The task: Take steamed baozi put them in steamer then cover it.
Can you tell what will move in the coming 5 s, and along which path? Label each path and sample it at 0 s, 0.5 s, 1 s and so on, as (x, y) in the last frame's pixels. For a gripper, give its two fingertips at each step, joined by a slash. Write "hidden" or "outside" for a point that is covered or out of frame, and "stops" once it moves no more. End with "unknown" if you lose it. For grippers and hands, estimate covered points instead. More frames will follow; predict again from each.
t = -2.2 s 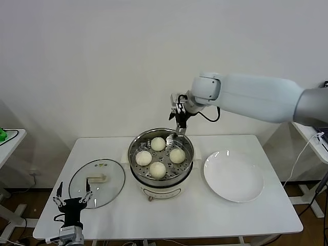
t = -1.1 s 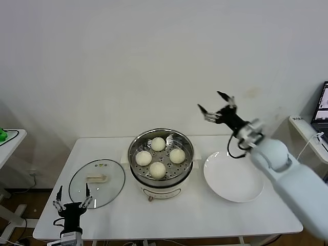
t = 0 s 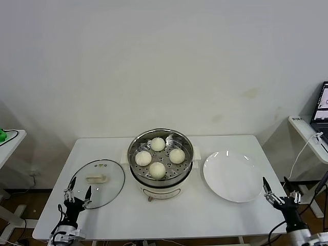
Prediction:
glass lid with cream handle: (97, 184) (97, 184) (97, 184) (97, 183) (98, 181) (99, 180) (95, 178) (84, 172) (74, 156) (88, 144) (111, 143)
robot's left gripper: (75, 179)/(91, 188) (80, 173)/(90, 184) (84, 168)/(92, 180) (86, 164)/(94, 176) (93, 166)/(97, 172) (95, 168)/(96, 170) (93, 168)/(94, 169) (80, 161)/(81, 162) (63, 143)/(64, 144) (75, 129)/(77, 130) (99, 128)/(100, 130)
robot's right gripper: (286, 177)/(267, 177) (286, 185)/(266, 184) (287, 186)/(267, 185) (288, 186)/(268, 185) (288, 186)/(268, 185) (285, 186)/(266, 185) (286, 185)/(267, 184) (286, 182)/(266, 181) (283, 180)/(262, 180) (272, 181)/(250, 180) (256, 183)/(235, 182)

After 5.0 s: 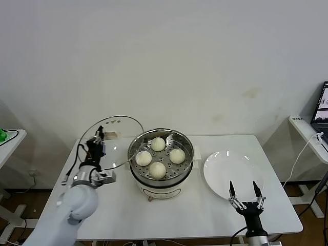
glass lid with cream handle: (111, 143) (135, 146) (149, 150) (155, 151) (158, 153) (160, 154) stops
robot's left gripper: (99, 128)/(100, 130) (126, 130)/(126, 132) (142, 133)/(142, 134) (150, 135)/(150, 137) (153, 137)/(153, 139) (156, 139)/(156, 140) (155, 137)/(156, 141) (146, 134)/(149, 147) (129, 142)/(140, 157) (96, 163)/(119, 171) (69, 183)/(95, 183)
robot's right gripper: (256, 183)/(235, 182) (256, 184)/(235, 184) (272, 190)/(249, 192) (289, 192)/(266, 195) (286, 190)/(263, 194) (283, 191)/(260, 195) (280, 192)/(258, 196) (281, 194)/(258, 198) (287, 194)/(264, 198) (276, 189)/(253, 192) (266, 186)/(244, 188)

